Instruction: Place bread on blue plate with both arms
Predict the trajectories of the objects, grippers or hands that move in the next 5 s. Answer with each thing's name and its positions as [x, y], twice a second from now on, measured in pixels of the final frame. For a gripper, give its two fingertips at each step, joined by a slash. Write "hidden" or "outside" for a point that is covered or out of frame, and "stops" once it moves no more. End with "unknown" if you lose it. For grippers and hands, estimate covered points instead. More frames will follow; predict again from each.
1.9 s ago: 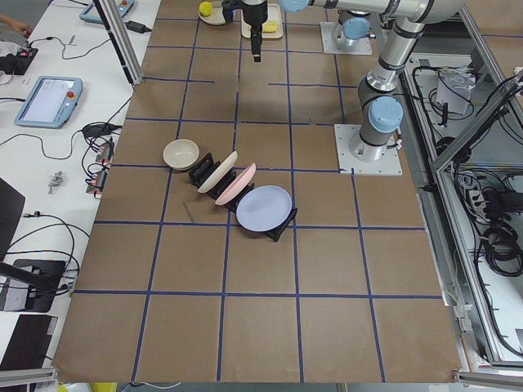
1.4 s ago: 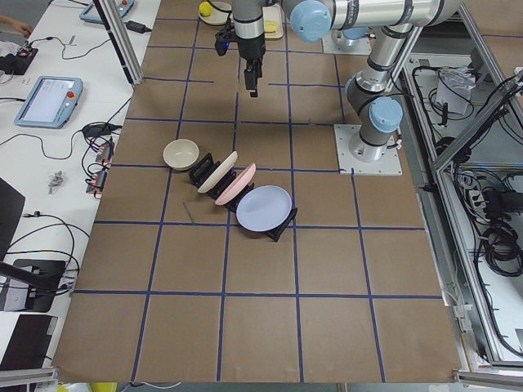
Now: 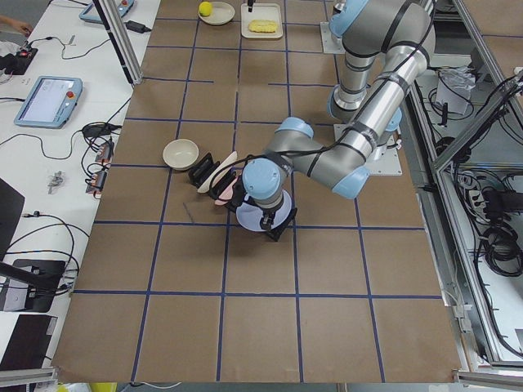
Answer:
blue plate: [264, 208] [264, 208] [264, 208] [264, 208] [270, 207] [286, 187] [284, 150] [268, 103] [248, 78] [238, 76] [235, 76]
robot's left gripper: [271, 223]/[277, 196] [258, 238]/[265, 213] [255, 241]/[261, 217] [259, 232]/[260, 226] [261, 228]/[262, 226] [273, 212]/[273, 211] [283, 173]/[284, 171] [261, 117]/[261, 116] [245, 92]/[245, 91] [236, 84]/[236, 83] [232, 87]/[232, 84]
robot's right gripper: [251, 14]/[254, 4] [257, 23]/[261, 14] [262, 29]/[266, 20] [263, 33]/[266, 24] [261, 28]/[262, 24] [257, 7]/[257, 6] outside stops

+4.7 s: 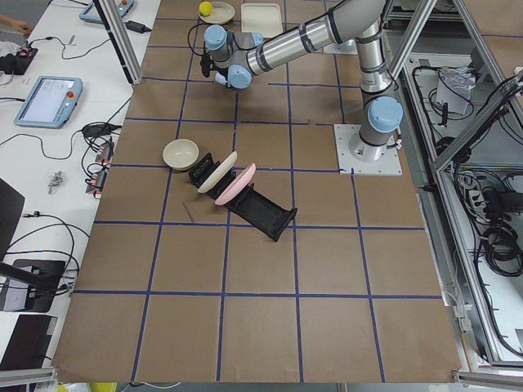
yellow bread: hidden hidden hidden [237, 47] [234, 58] [232, 66] stops
robot's left gripper: [233, 85]/[233, 84] [229, 87]/[229, 77] [238, 87]/[236, 68] [257, 71]/[257, 53] [255, 62]/[257, 46] [255, 61]/[257, 46] [254, 63]/[256, 48] [251, 63]/[253, 48] stops
robot's right gripper: outside outside [243, 25]/[244, 23] [240, 52]/[241, 50] [231, 68]/[232, 63] [224, 62]/[228, 49] [230, 30]/[231, 15] outside outside outside outside

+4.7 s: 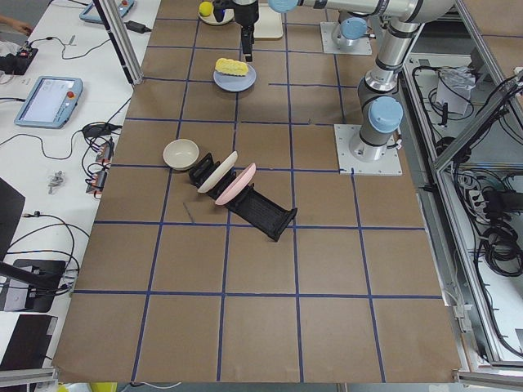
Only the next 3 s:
robot's left gripper: [249, 62]/[251, 45] [247, 66]/[249, 50] [245, 68]/[247, 52] [244, 69]/[246, 53] [244, 71]/[246, 54] stops

